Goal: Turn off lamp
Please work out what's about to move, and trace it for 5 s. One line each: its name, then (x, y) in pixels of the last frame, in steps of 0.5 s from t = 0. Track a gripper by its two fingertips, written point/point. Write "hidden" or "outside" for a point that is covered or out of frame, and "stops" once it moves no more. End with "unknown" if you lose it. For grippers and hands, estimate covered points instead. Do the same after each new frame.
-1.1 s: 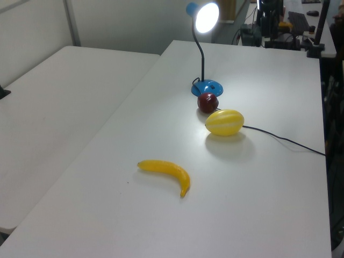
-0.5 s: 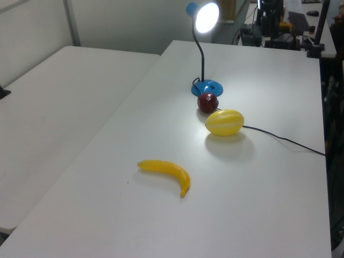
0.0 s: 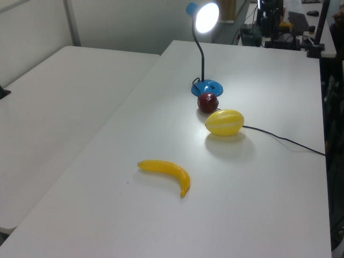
gripper: (276, 40)/(271, 48) (270, 43)/(269, 45) (255, 47)/(255, 47) (237, 63)/(237, 63) (226, 75)/(226, 75) (221, 82)/(221, 82) (214, 85)/(214, 85) (212, 86)/(212, 86) (212, 87)/(212, 87) (213, 88)/(213, 88) (216, 92)/(216, 92)

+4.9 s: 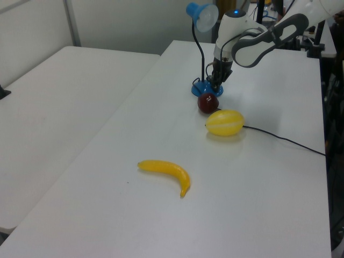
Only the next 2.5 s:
gripper: (216, 92)/(216, 92) (216, 92)/(216, 92) (227, 79)/(224, 81) (251, 64)/(241, 72) (264, 55)/(256, 65) (271, 48)/(266, 58)

